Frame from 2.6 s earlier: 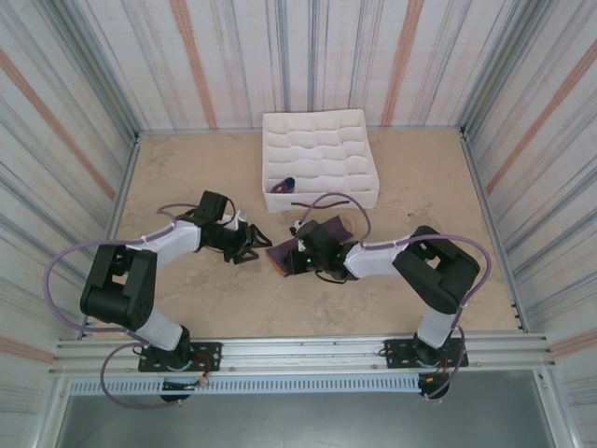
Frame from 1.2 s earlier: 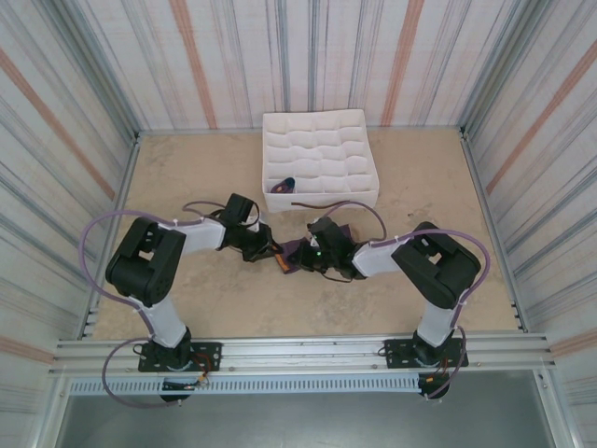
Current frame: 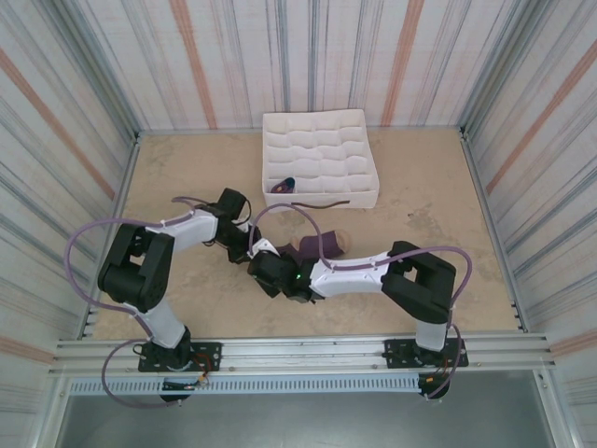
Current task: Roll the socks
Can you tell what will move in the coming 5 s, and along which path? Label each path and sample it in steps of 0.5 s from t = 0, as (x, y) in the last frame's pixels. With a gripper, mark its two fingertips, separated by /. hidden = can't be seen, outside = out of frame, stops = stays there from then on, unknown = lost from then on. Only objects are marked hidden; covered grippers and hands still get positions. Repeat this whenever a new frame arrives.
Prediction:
purple sock with striped cuff: (305, 250) (307, 250) (308, 250) (317, 256) (325, 261) (325, 262) (326, 265) (321, 258) (316, 251) (293, 248) (269, 248)
robot's left gripper: (265, 258)/(266, 257) (259, 260)/(264, 256) (249, 253)/(262, 242) (250, 253)/(262, 244) (273, 257)/(286, 251) (285, 256)/(296, 252) (297, 257)/(301, 256) (294, 255)/(296, 255) (288, 252)/(289, 252) (263, 257)/(265, 256) (235, 256)/(236, 255)
robot's right gripper: (263, 275)/(278, 261) (270, 269)/(271, 269) (276, 264)/(277, 264) (288, 265)/(288, 265) (296, 270)/(296, 270) (296, 270)/(296, 270) (296, 270)/(297, 270) (298, 265)/(309, 272) (317, 257)/(331, 265) (295, 243)/(313, 245) (259, 259)/(274, 249)

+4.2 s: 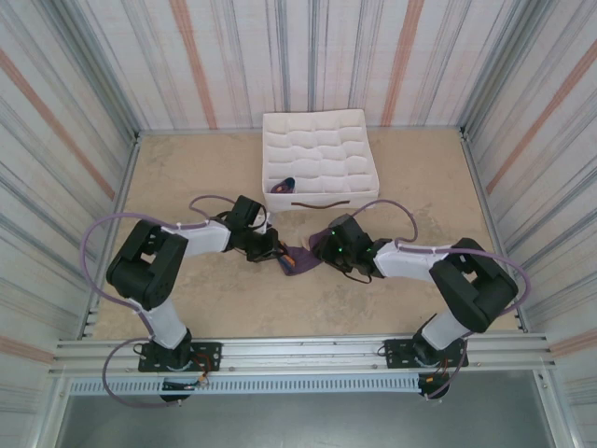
purple sock with striped cuff: (312, 248) (284, 248) (267, 249) (264, 253) (264, 254) (264, 254) (265, 255) (269, 258) (275, 260) (277, 259) (274, 253)
robot's left gripper: (284, 254)/(286, 253) (253, 256)/(254, 255) (233, 259)/(234, 257) (233, 264)/(234, 262) (234, 265)/(235, 263) (235, 266)/(236, 265) (234, 268)/(241, 260) (243, 252)/(257, 241) (261, 261)/(273, 255) (271, 258)/(279, 255) (267, 251)/(268, 251)
robot's right gripper: (314, 249)/(328, 257) (283, 251)/(303, 247) (249, 256)/(261, 246) (240, 271)/(249, 263) (240, 277)/(248, 271) (241, 276)/(250, 270) (246, 274)/(247, 274) (258, 281)/(258, 281) (269, 286)/(269, 286) (272, 285)/(272, 285) (276, 279)/(277, 279)

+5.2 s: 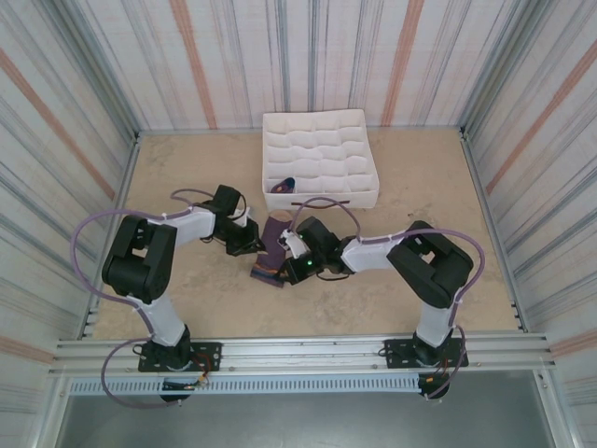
robot's left gripper: (263, 249)/(264, 249) (257, 248)/(266, 244) (248, 253)/(262, 244) (243, 274)/(256, 264) (250, 265)/(259, 257) (241, 269)/(255, 257) (251, 259)/(263, 248) (257, 256)/(259, 254) (259, 258)/(262, 256) (253, 266)/(256, 265) (253, 268)/(256, 266)
robot's right gripper: (277, 278)/(277, 278) (273, 273)/(273, 273) (274, 270)/(274, 270) (272, 267)/(273, 267) (271, 266)/(272, 266) (272, 265)/(272, 265) (272, 265)/(272, 265) (272, 265)/(272, 265) (273, 262)/(286, 261) (264, 281)/(278, 265) (255, 287)/(266, 271)

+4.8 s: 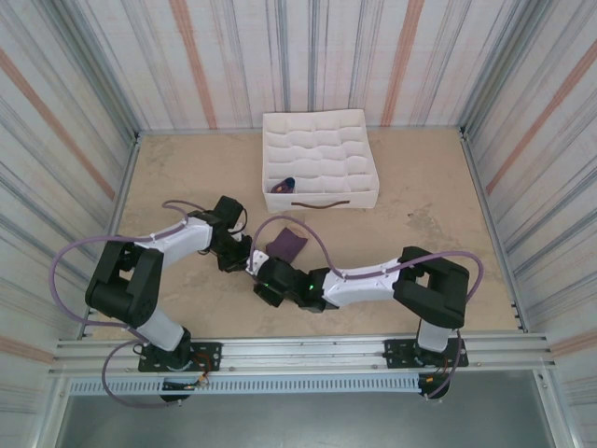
purple sock with striped cuff: (279, 254) (279, 254) (281, 252) (285, 250) (287, 252) (291, 254) (293, 252) (285, 253) (274, 255) stops
robot's left gripper: (253, 268)/(255, 266) (253, 268)/(256, 267) (248, 270)/(259, 265) (242, 260)/(255, 251) (251, 259)/(264, 250) (266, 262)/(276, 255) (274, 255)/(276, 254) (245, 249)/(247, 248) (242, 259)/(245, 257) stops
robot's right gripper: (257, 285)/(269, 268) (260, 283)/(269, 272) (264, 279)/(265, 278) (267, 271)/(269, 271) (274, 271)/(275, 272) (278, 271)/(279, 272) (279, 266)/(283, 272) (273, 258)/(290, 260) (246, 285)/(263, 270) (242, 276)/(255, 263) (245, 273)/(256, 263)

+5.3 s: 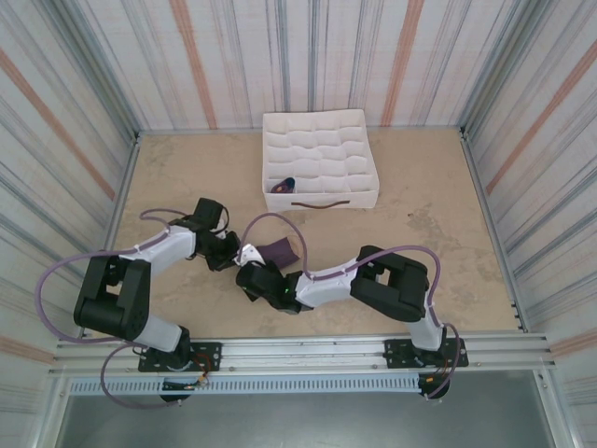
purple sock with striped cuff: (271, 257) (278, 255) (285, 260) (289, 262) (290, 261) (288, 261) (286, 262) (280, 258) (271, 255) (268, 260) (268, 260)
robot's left gripper: (243, 261)/(245, 259) (244, 259)/(253, 252) (250, 256)/(260, 248) (269, 261)/(279, 256) (276, 256)/(278, 255) (271, 253)/(273, 252) (270, 254)/(272, 254) (261, 255)/(263, 255) (247, 261)/(249, 260) stops
robot's right gripper: (249, 269)/(251, 267) (259, 263)/(261, 262) (274, 265)/(276, 265) (277, 265)/(278, 266) (277, 259)/(287, 262) (299, 254)/(313, 254) (314, 264)/(327, 264) (304, 248)/(305, 248) (285, 233)/(294, 230) (257, 273)/(275, 256) (249, 279)/(264, 262)

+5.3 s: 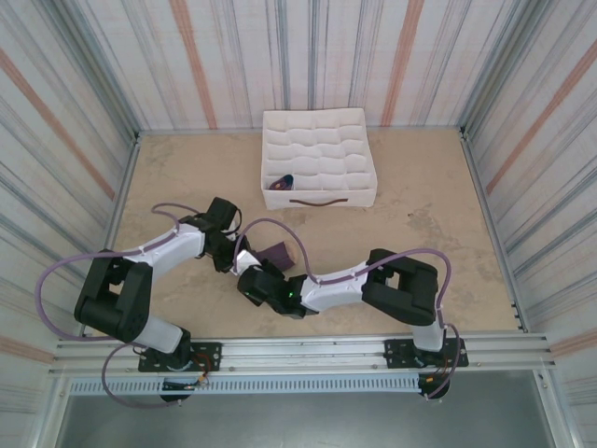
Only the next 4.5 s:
purple sock with striped cuff: (269, 260) (270, 260) (270, 259) (274, 257) (283, 257) (285, 257) (279, 254) (271, 254) stops
robot's left gripper: (249, 265)/(251, 263) (249, 265)/(251, 264) (247, 264)/(252, 261) (244, 262)/(255, 254) (255, 262)/(268, 254) (267, 261)/(277, 256) (270, 254)/(272, 253) (255, 257)/(257, 256) (253, 258)/(255, 257) (246, 260)/(257, 254)
robot's right gripper: (243, 279)/(257, 264) (249, 273)/(260, 265) (254, 268)/(256, 268) (273, 263)/(274, 263) (283, 264)/(284, 265) (284, 263)/(285, 264) (279, 259)/(291, 260) (251, 270)/(265, 261) (253, 268)/(266, 259) (259, 262)/(260, 262)

